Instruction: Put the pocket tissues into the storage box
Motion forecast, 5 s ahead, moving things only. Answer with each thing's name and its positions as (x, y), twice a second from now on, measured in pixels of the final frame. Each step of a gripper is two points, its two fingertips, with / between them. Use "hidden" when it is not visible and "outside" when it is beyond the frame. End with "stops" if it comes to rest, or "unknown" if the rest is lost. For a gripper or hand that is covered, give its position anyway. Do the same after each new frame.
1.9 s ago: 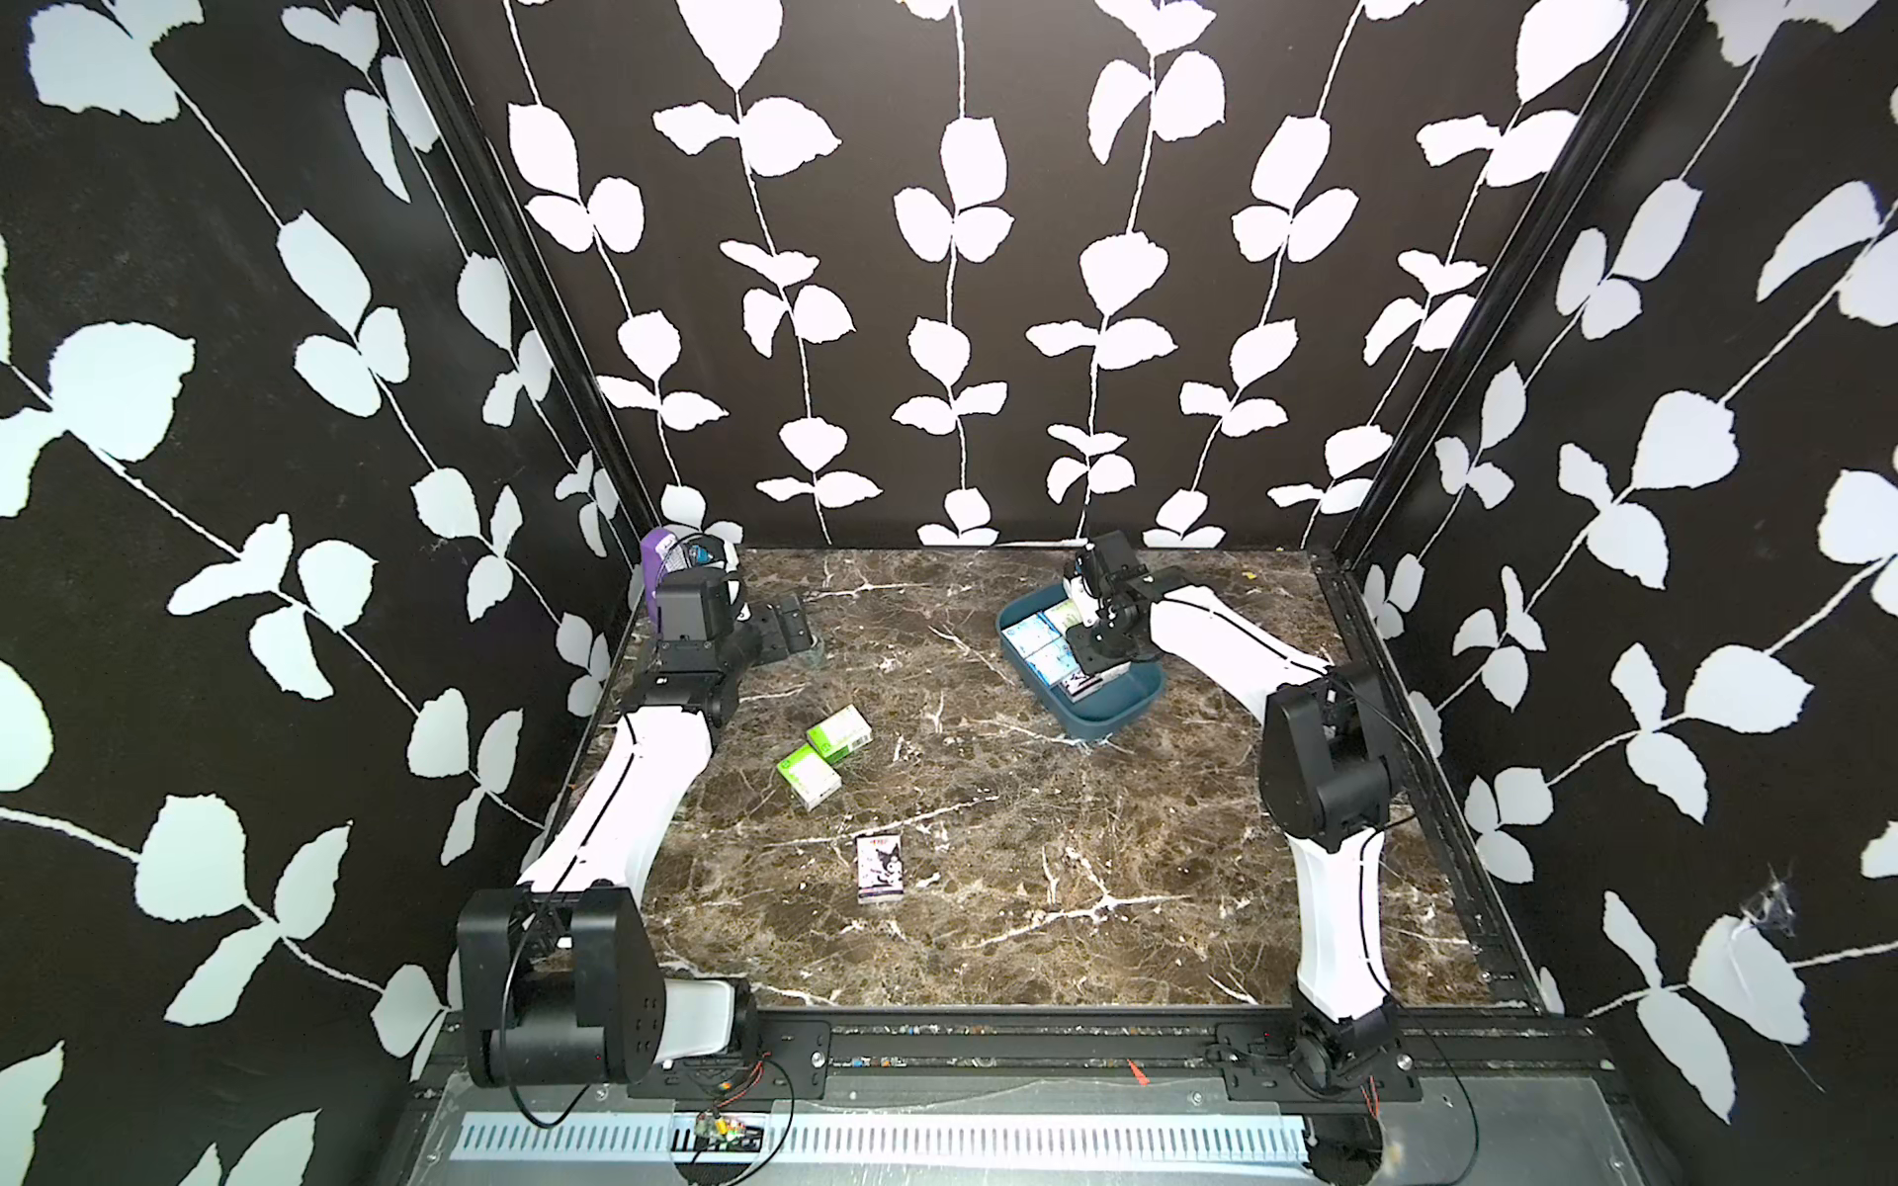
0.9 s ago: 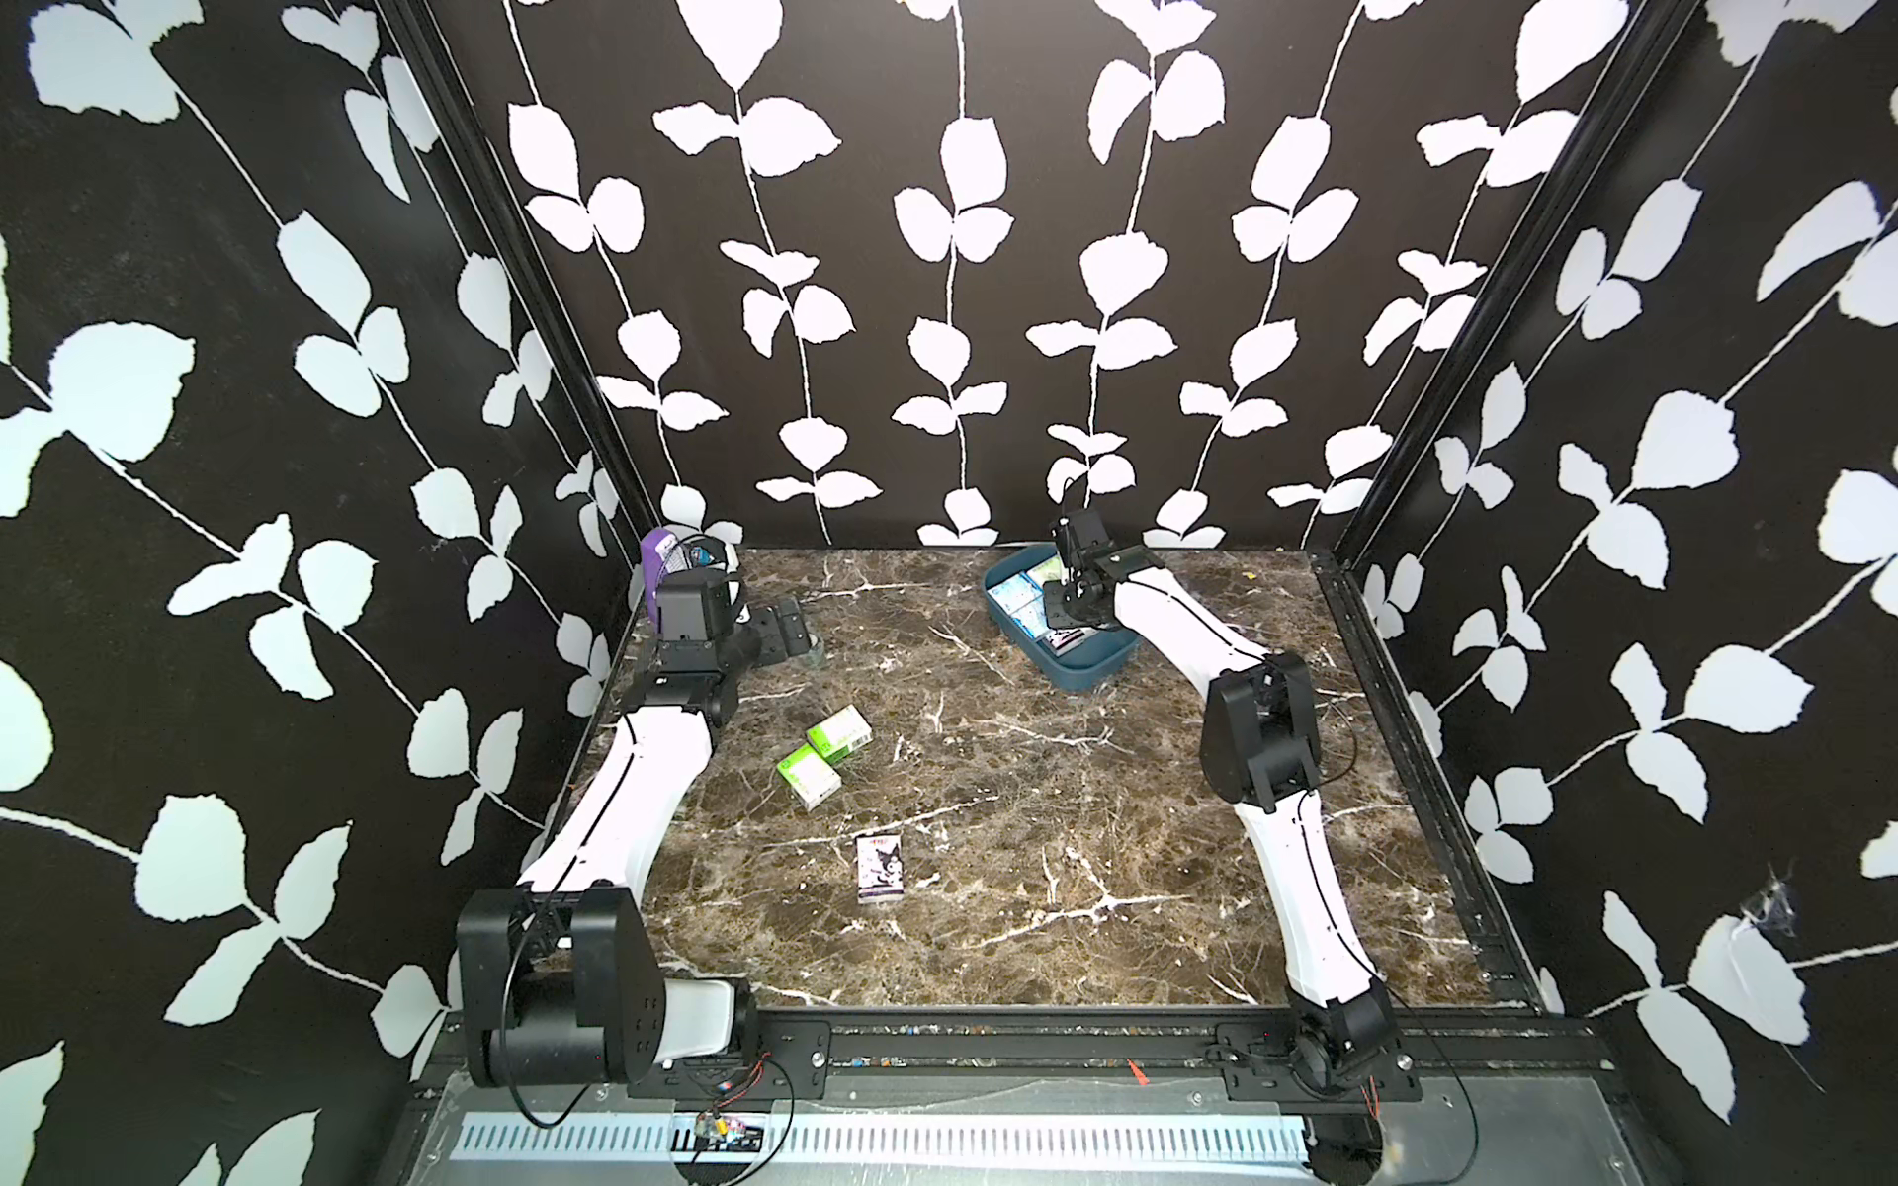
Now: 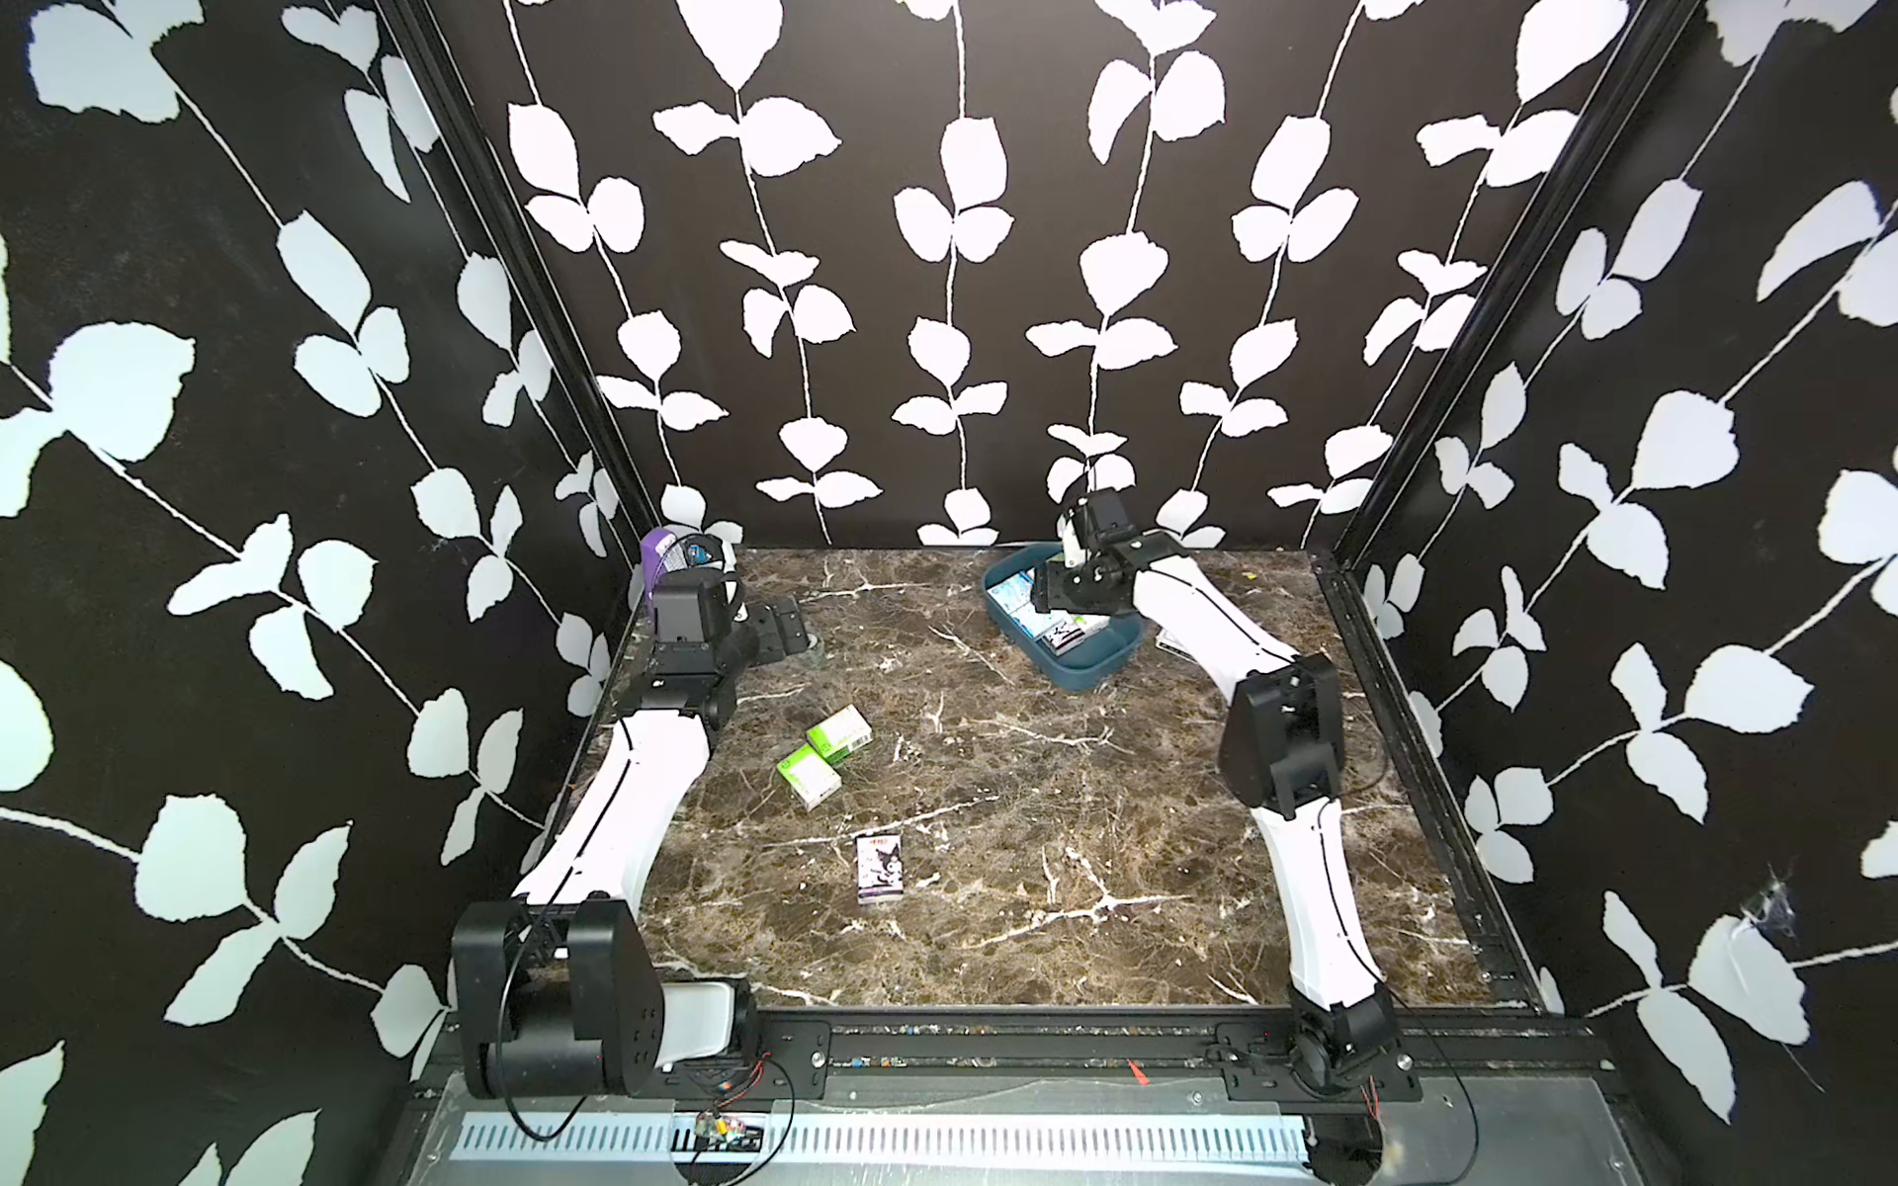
robot's right gripper: (1035, 596)/(1077, 598) (1099, 622)/(1114, 624) (1077, 598)/(1088, 599) (1069, 581)/(1081, 582) (1065, 592)/(1079, 594) (1022, 599)/(1058, 594) (908, 740)/(946, 713) (897, 847)/(939, 808) (875, 878)/(910, 830) (874, 884)/(897, 841) (881, 860)/(887, 849)

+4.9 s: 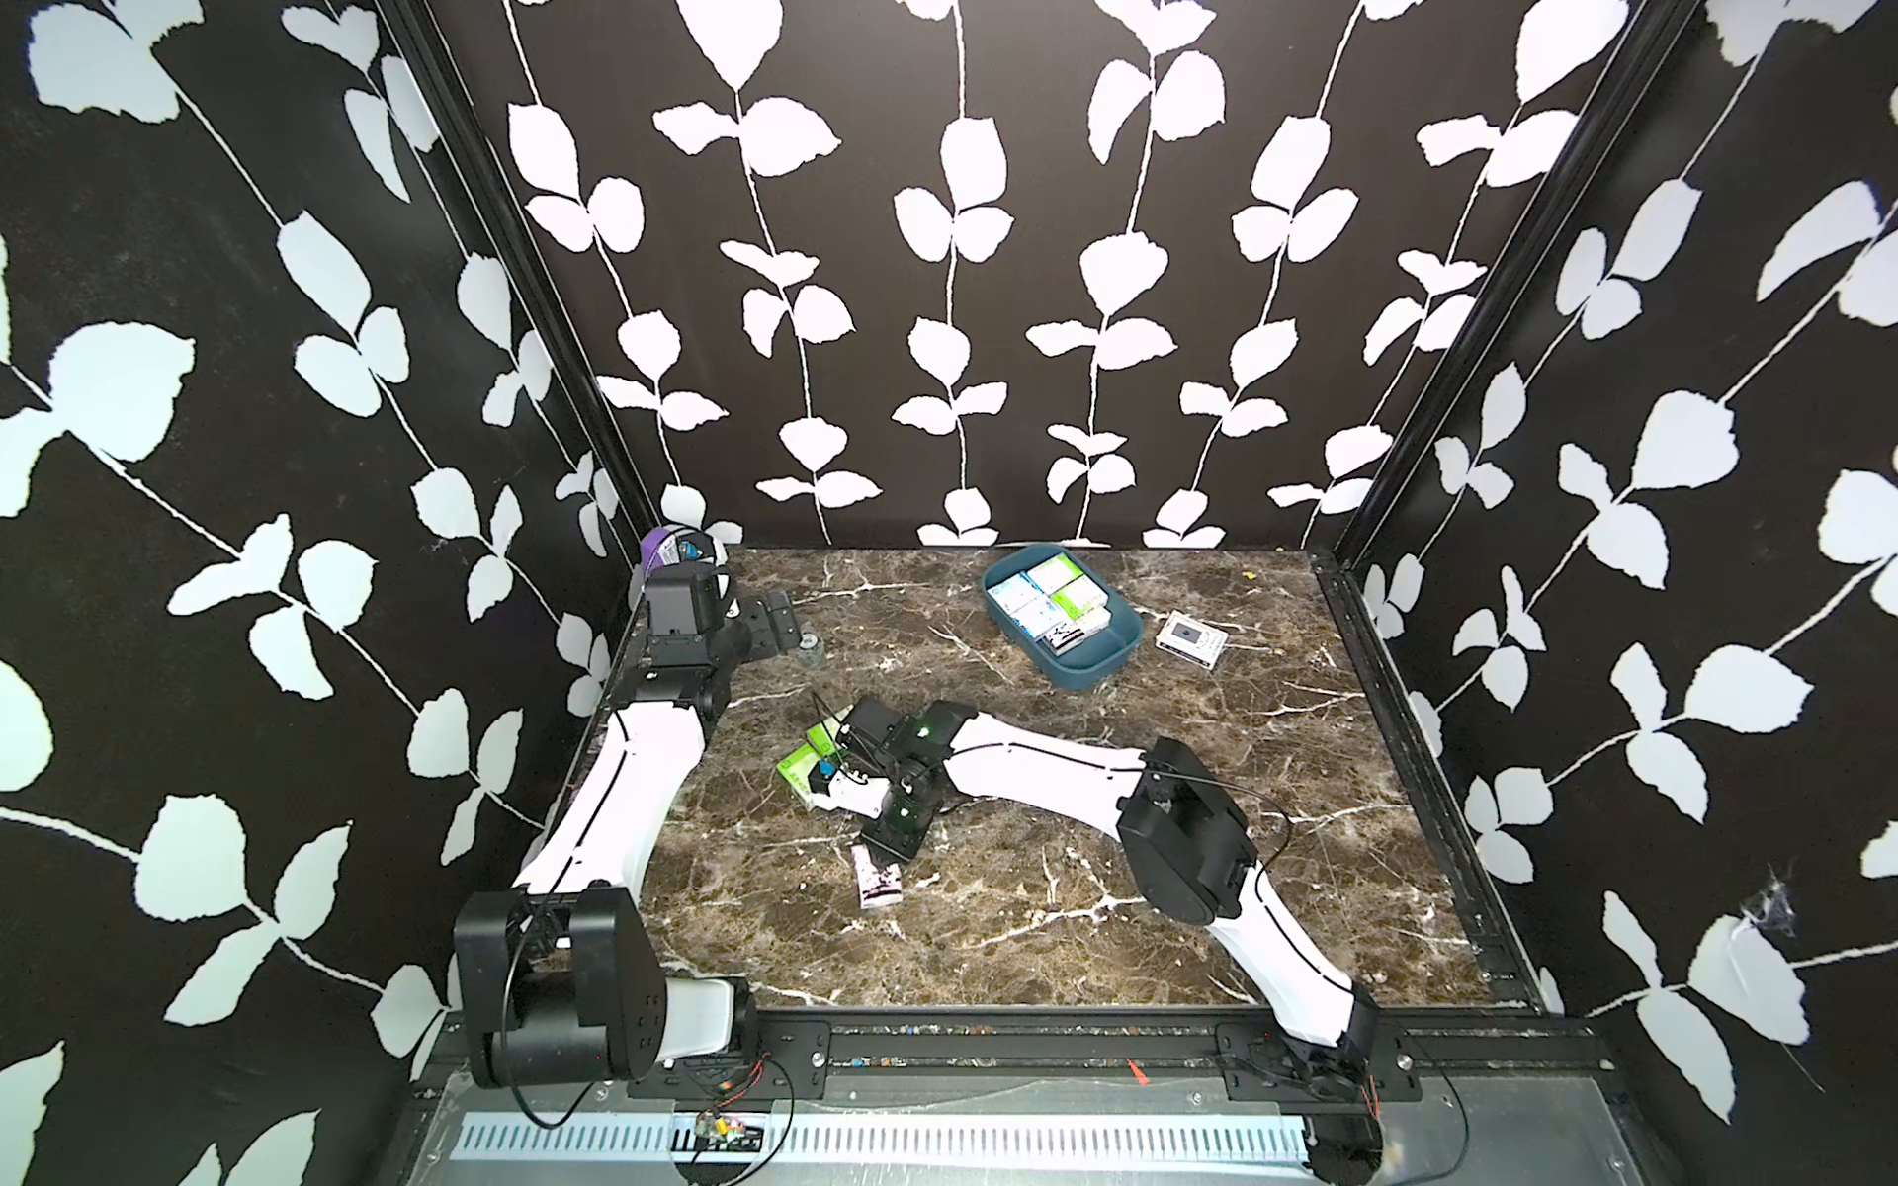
teal storage box: (1062, 617) (1062, 617) (1062, 617) (1062, 617) (1064, 619) (1065, 620) (1065, 622) (1065, 623) (1065, 623) (1062, 629) (1052, 655)
pink and black tissue pack: (878, 872) (952, 768) (1088, 617) (1097, 635) (1100, 639) (1100, 642) (1100, 646) (1100, 646) (1100, 646) (1096, 654) (1082, 684)
robot's right gripper: (880, 862)/(886, 851) (958, 759)/(967, 754) (1095, 611)/(1104, 611) (1107, 628)/(1117, 627) (1102, 624)/(1138, 619) (1070, 630)/(1083, 627) (1067, 667)/(1088, 655) (1087, 664)/(1104, 649) (1104, 648)/(1124, 631) (1091, 653)/(1108, 640) (1066, 685)/(1080, 674)

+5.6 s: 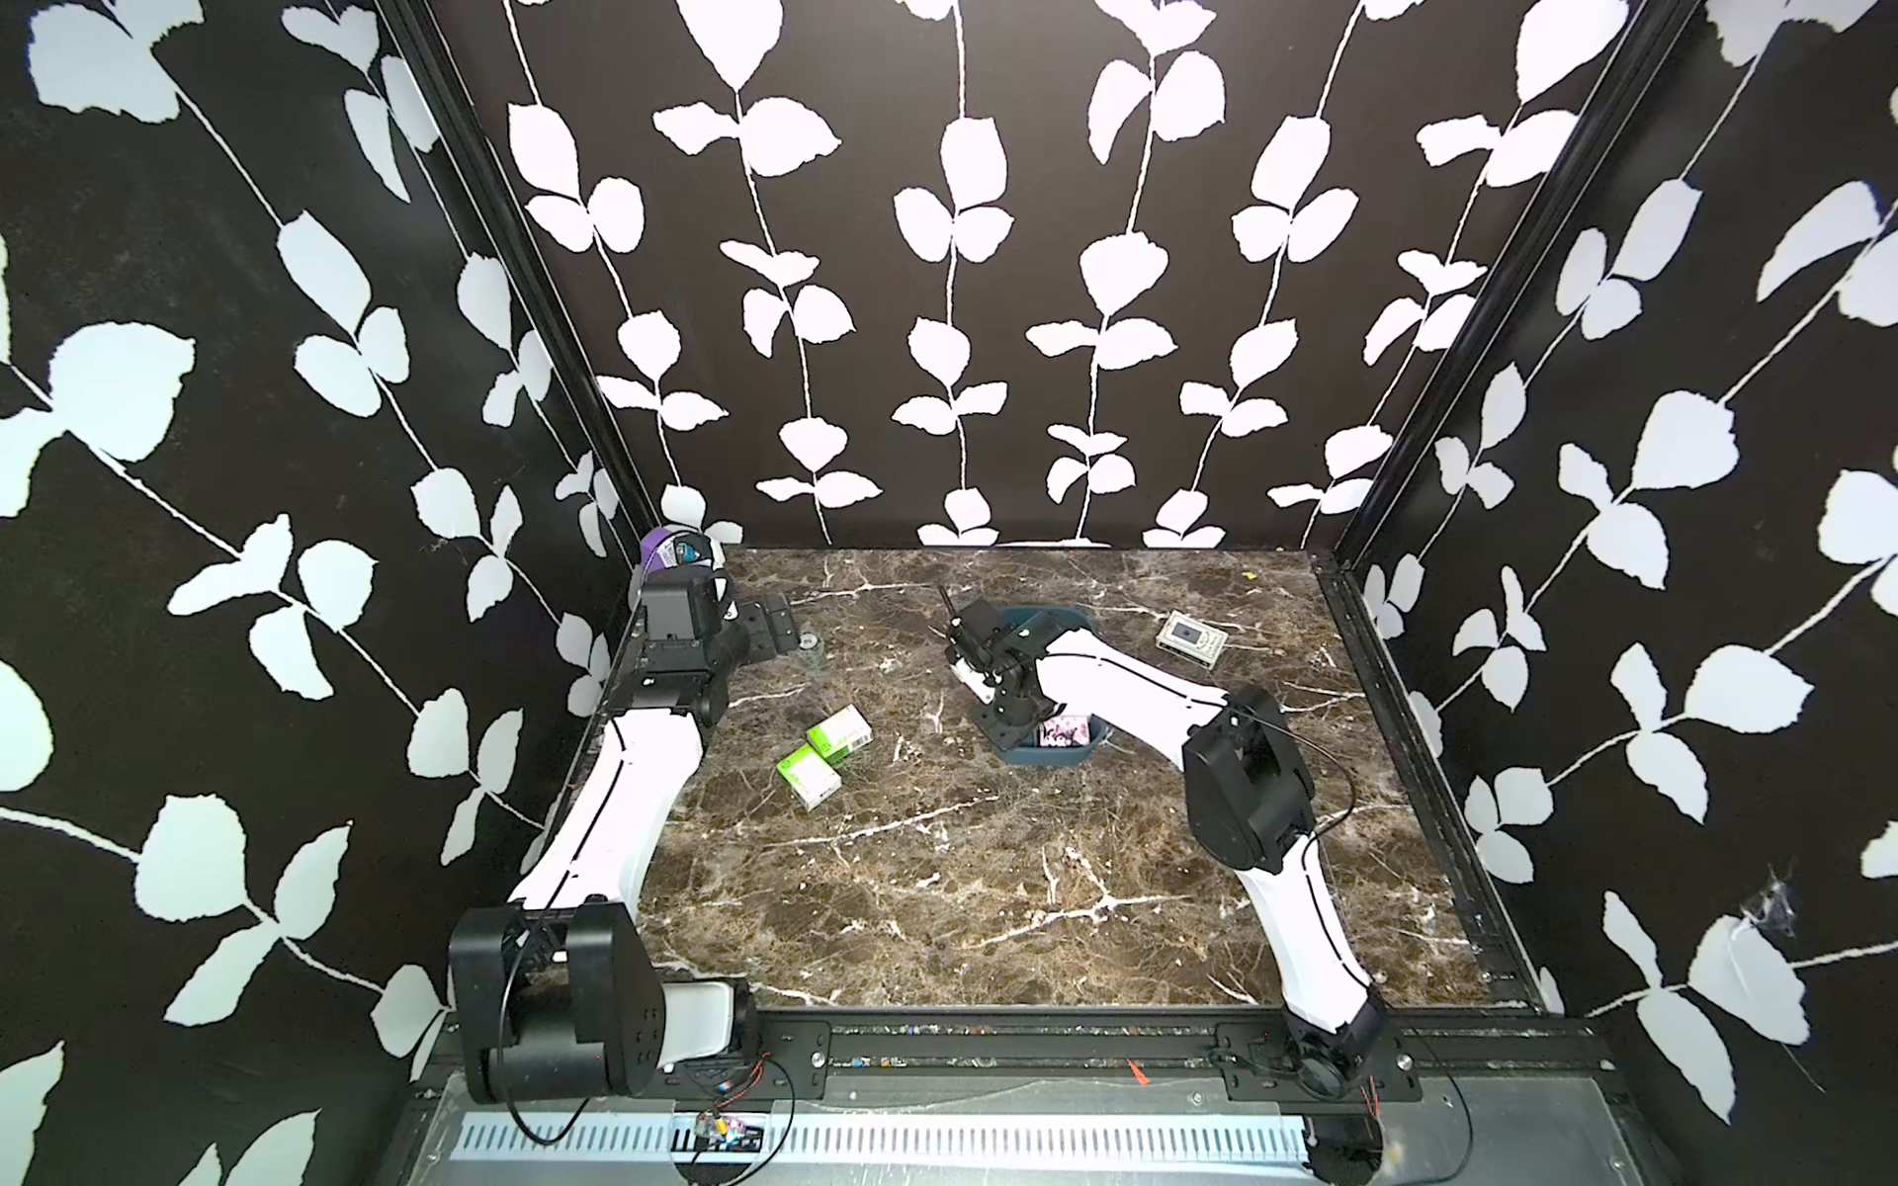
green and white tissue pack: (839, 735) (839, 735) (839, 735) (839, 735) (837, 735) (834, 735) (844, 735) (935, 661) (1011, 675) (1024, 716) (1017, 729)
robot's left gripper: (712, 619)/(785, 602) (712, 622)/(785, 605) (668, 633)/(738, 605) (673, 634)/(742, 606) stops
robot's right gripper: (1006, 734)/(1021, 721) (936, 718)/(965, 682) (853, 753)/(877, 706) (842, 760)/(864, 709) (839, 753)/(859, 708) (851, 746)/(860, 727) (861, 739)/(863, 735) (934, 666)/(937, 663) (1058, 689)/(1061, 687) (1038, 737)/(1041, 735) (1029, 741)/(1054, 721)

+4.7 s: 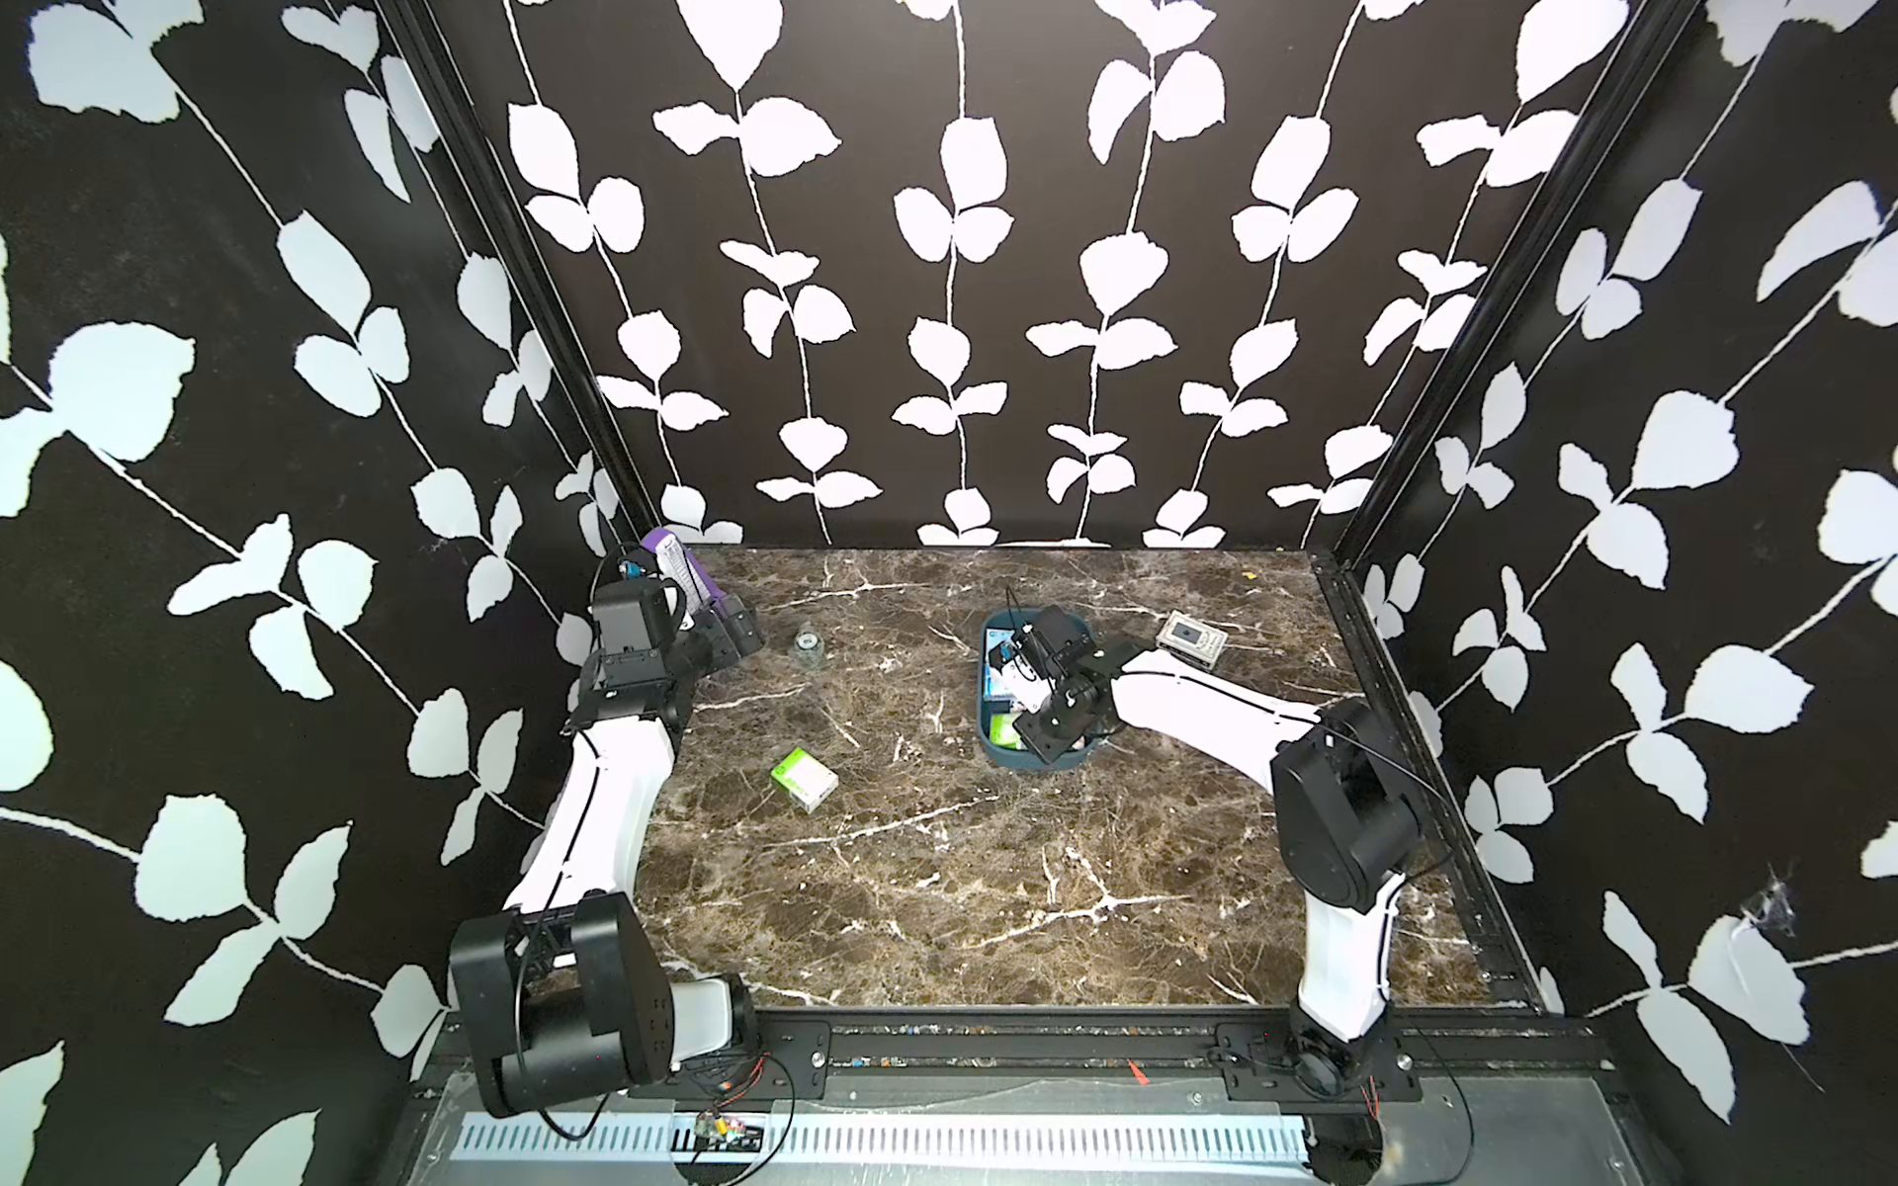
robot's right gripper: (1033, 743)/(1041, 736) (1043, 715)/(1057, 705) (1032, 717)/(1036, 715) (1027, 739)/(1029, 739) (1010, 738)/(1017, 735) (1015, 710)/(1028, 705) (1016, 723)/(1020, 722) (993, 726)/(995, 725) (966, 711)/(993, 699) (845, 769)/(885, 722) (793, 799)/(830, 744)

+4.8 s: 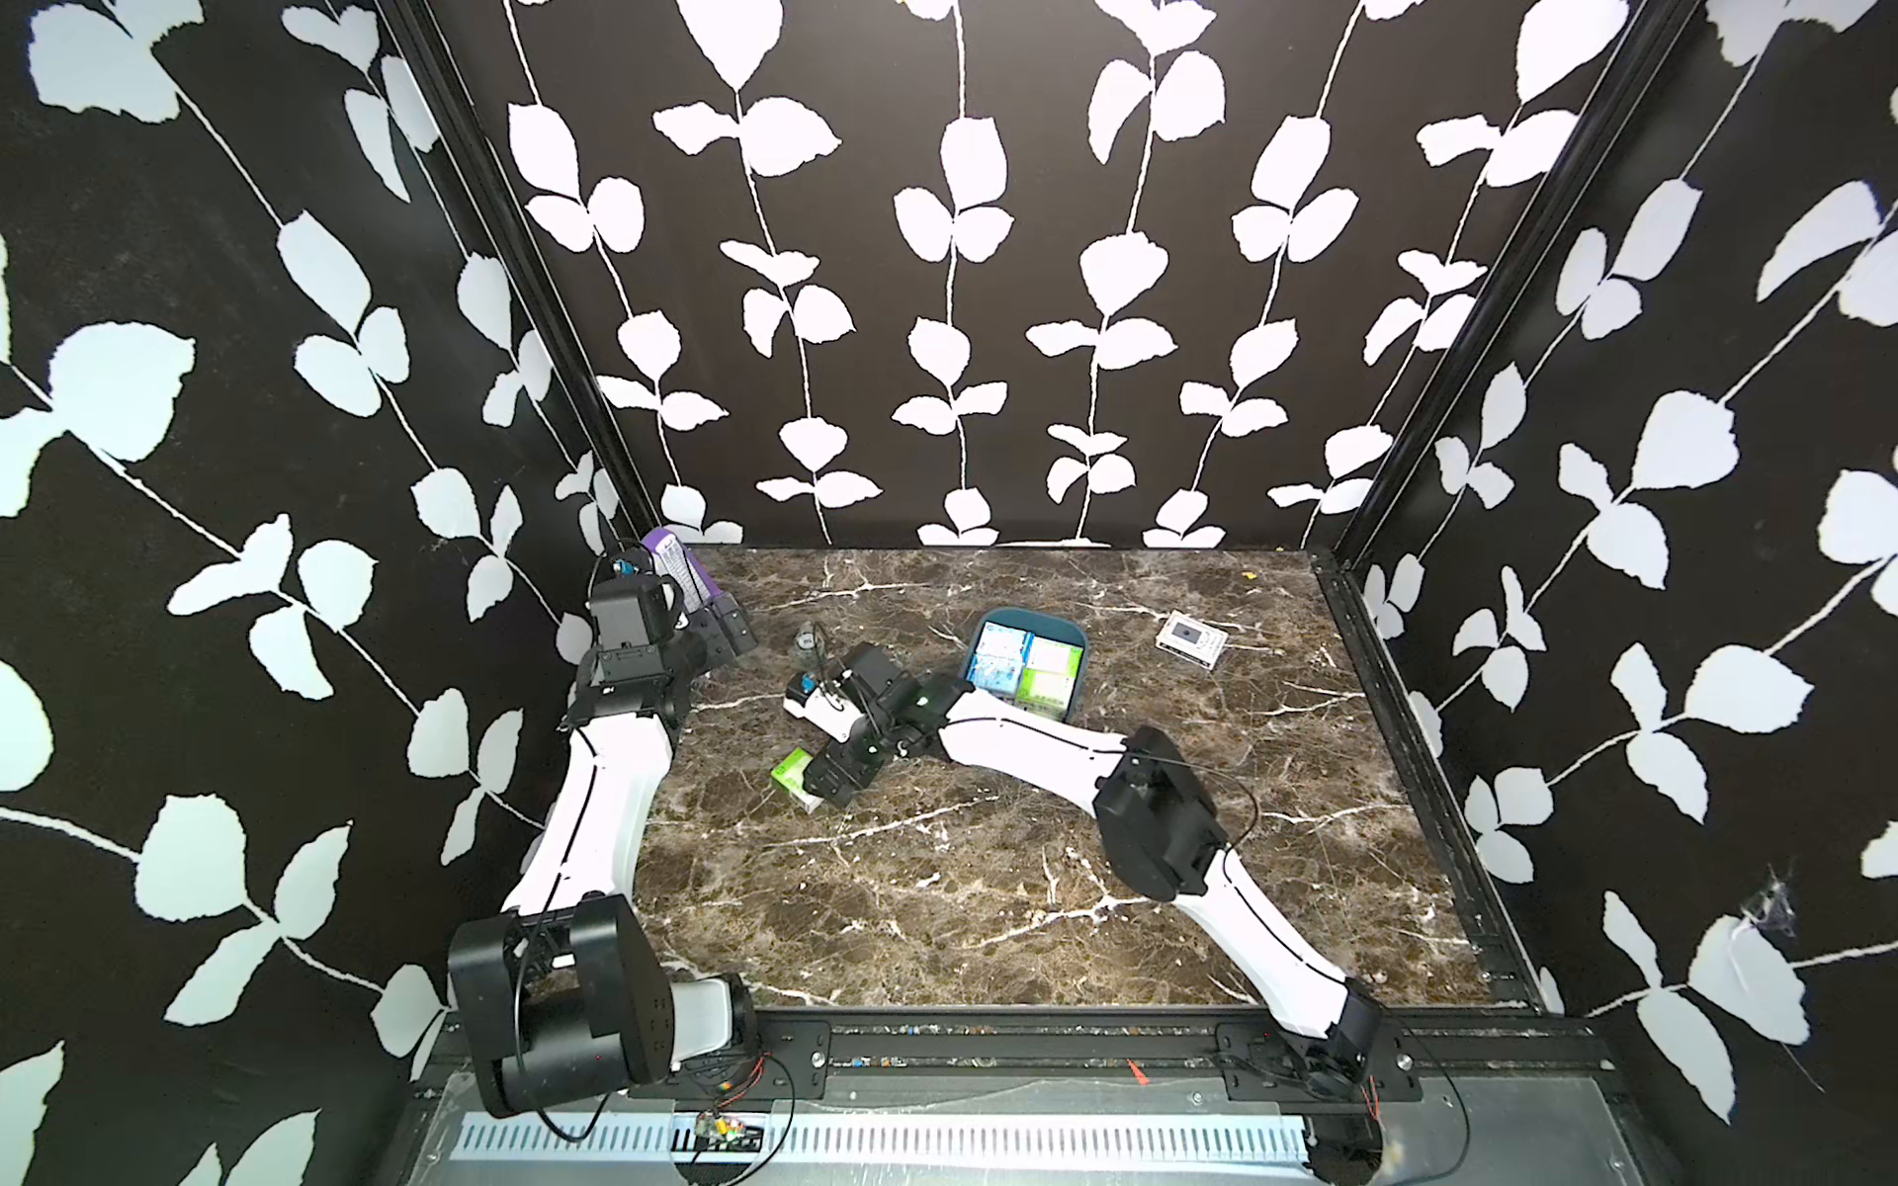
green and white tissue pack: (804, 777) (804, 777) (804, 777) (826, 750) (923, 731) (1038, 715) (1035, 718) stops
robot's right gripper: (807, 790)/(845, 737) (786, 811)/(822, 755) (798, 808)/(824, 768) (821, 791)/(837, 767) (969, 701)/(991, 684) (1021, 741)/(1047, 735) (1021, 742)/(1054, 741) (1004, 736)/(1055, 735) (1022, 724)/(1051, 719) (1019, 739)/(1030, 736) (993, 735)/(1036, 721)

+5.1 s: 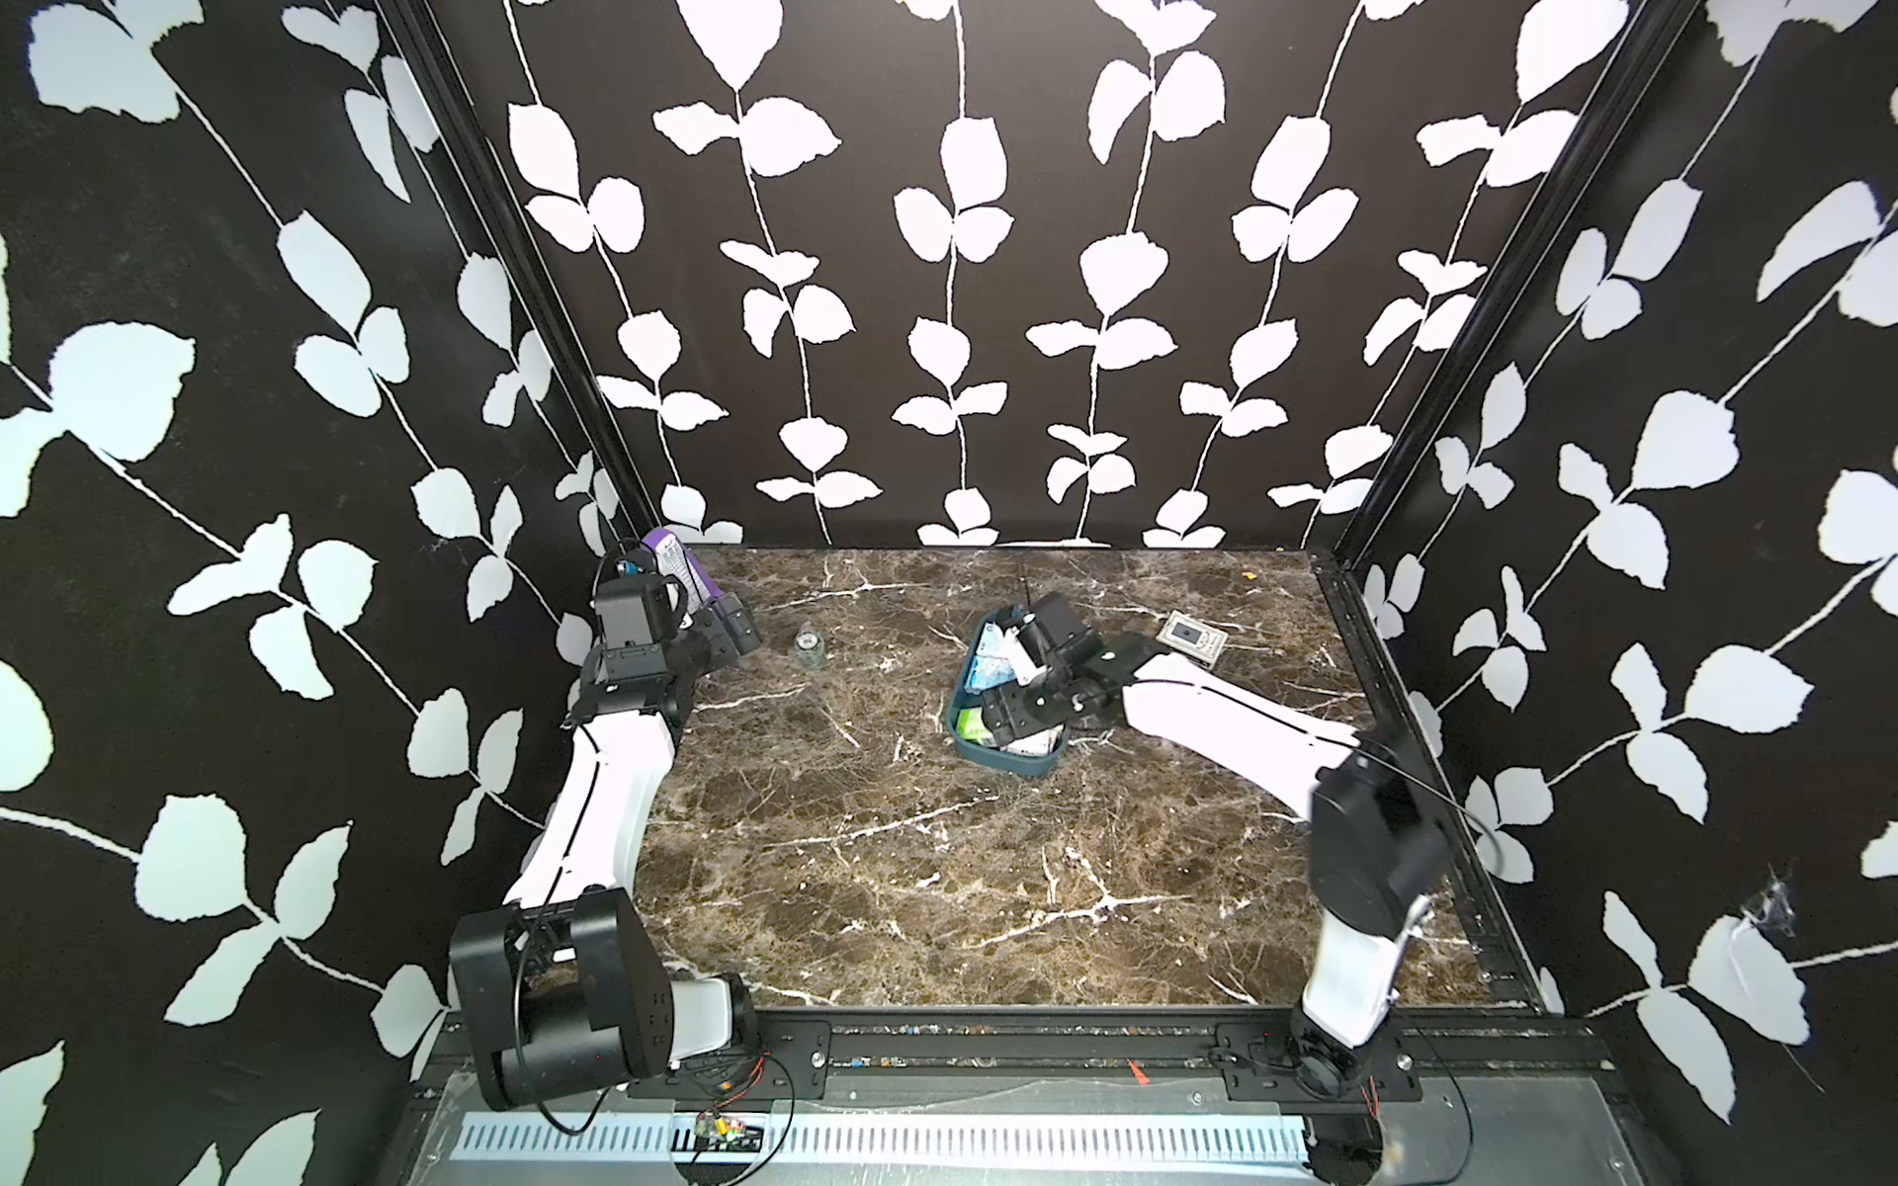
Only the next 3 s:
robot's left gripper: (682, 638)/(749, 608) (688, 665)/(759, 643) (696, 681)/(767, 672) (709, 657)/(779, 658) (719, 675)/(791, 675) (728, 708)/(799, 708) (728, 702)/(798, 703)
robot's right gripper: (988, 719)/(1042, 699) (1110, 636)/(1182, 623) (1183, 681)/(1257, 672) (1200, 665)/(1274, 659) (1233, 682)/(1309, 681) (1210, 721)/(1281, 717) (1217, 717)/(1288, 716)

